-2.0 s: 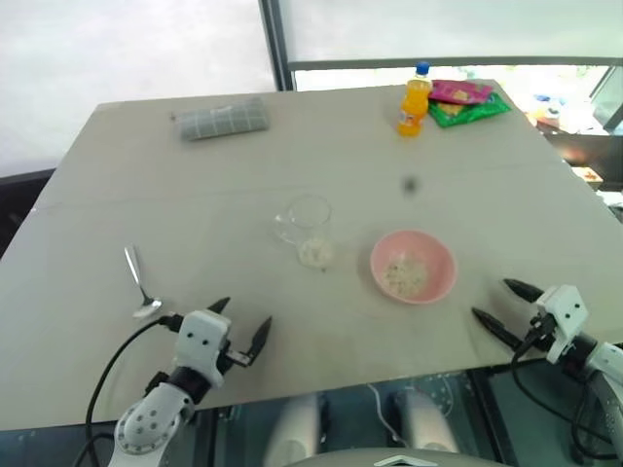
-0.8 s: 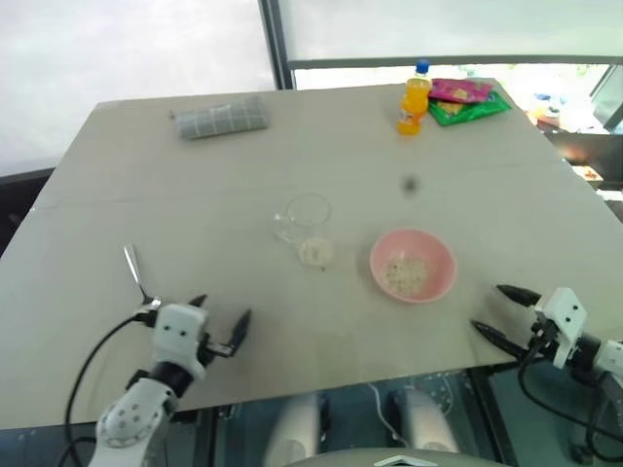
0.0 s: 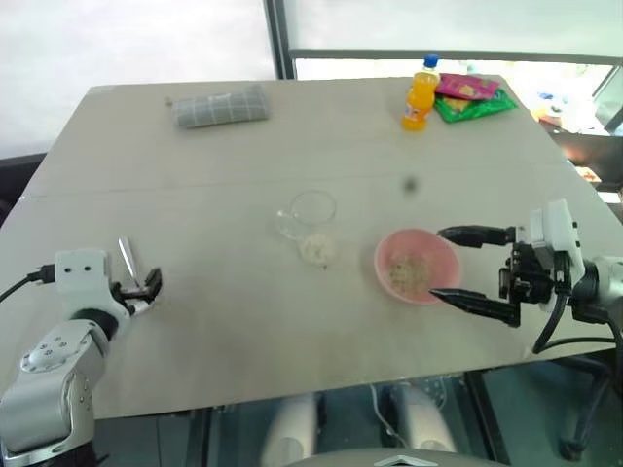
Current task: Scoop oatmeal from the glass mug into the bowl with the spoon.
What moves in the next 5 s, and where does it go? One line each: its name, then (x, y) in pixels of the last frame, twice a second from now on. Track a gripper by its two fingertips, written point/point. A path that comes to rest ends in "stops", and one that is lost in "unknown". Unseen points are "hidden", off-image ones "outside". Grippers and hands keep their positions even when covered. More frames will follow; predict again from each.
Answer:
metal spoon: (134, 279) (134, 259) (134, 238) (212, 97) (350, 132) (377, 129) (406, 122) (438, 121) (449, 131) (458, 138) (460, 138)
left gripper: (109, 268)/(158, 268) (120, 256)/(148, 255) (131, 244)/(138, 243) (202, 109)/(211, 111) (335, 143)/(339, 148) (308, 145)/(319, 152) (269, 143)/(290, 152) (224, 170)/(252, 181) (248, 197)/(272, 207) (270, 208)/(290, 220) (281, 200)/(294, 214)
right gripper: (437, 232)/(428, 291) (433, 233)/(424, 292) (429, 233)/(421, 293) (419, 162)/(393, 205) (383, 114)/(350, 119) (403, 85)/(387, 90) (452, 74)/(441, 81) (501, 74)/(494, 81) (511, 87)/(507, 95) (518, 96)/(515, 106) (522, 95)/(519, 104)

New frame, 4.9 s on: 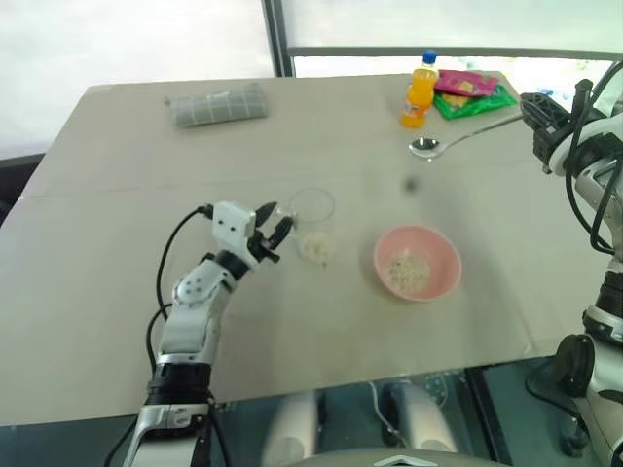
metal spoon: (461, 138) (455, 139) (386, 138) (363, 182) (356, 199) (367, 192) (383, 177) (396, 169) (406, 178) (410, 183) (410, 184)
glass mug: (311, 227) (312, 226) (337, 200) (342, 207) (344, 209) (347, 210) (355, 211) (360, 213) (366, 216) stops
left gripper: (277, 201)/(293, 217) (293, 197)/(296, 201) (317, 173)/(321, 178) (322, 179)/(325, 184) (323, 182)/(326, 187) (326, 183)/(329, 188) (333, 185)/(336, 190) (339, 187)/(342, 192) (345, 190)/(349, 195) stops
right gripper: (524, 95)/(521, 105) (515, 92)/(512, 102) (428, 59)/(422, 64) (373, 130)/(367, 134) (356, 158)/(351, 162) (379, 142)/(374, 146) (403, 120)/(397, 125) (425, 108)/(419, 113) (451, 125)/(445, 128) (463, 142)/(458, 148) (462, 147)/(458, 153)

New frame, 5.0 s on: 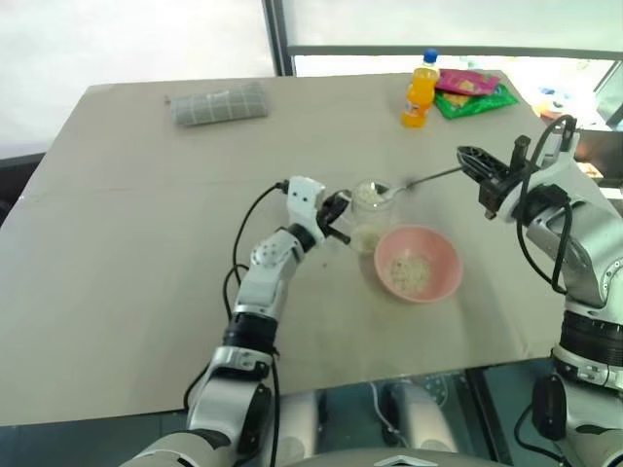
metal spoon: (410, 184) (424, 188) (441, 196) (456, 213) (456, 230) (457, 234) (449, 234) (448, 194) (418, 170) (361, 189) (317, 196)
glass mug: (367, 216) (373, 212) (378, 209) (383, 206) (384, 206) (379, 206) (378, 206) (376, 206) (367, 206) (339, 205) (308, 202)
left gripper: (347, 191)/(350, 196) (353, 186)/(357, 191) (360, 182)/(363, 187) (365, 180)/(368, 185) (366, 180)/(369, 185) (362, 181)/(365, 186) (360, 181)/(363, 186) (357, 181)/(360, 186) (348, 182)/(351, 186) (318, 184)/(322, 189) (276, 183)/(290, 192)
right gripper: (462, 147)/(458, 153) (482, 152)/(477, 159) (504, 164)/(499, 171) (520, 184)/(515, 191) (512, 190)/(507, 196) (488, 181)/(482, 186) (456, 184)/(450, 189) (476, 132)/(470, 137) (457, 105)/(451, 110) (417, 97)/(409, 101) (414, 90)/(403, 94)

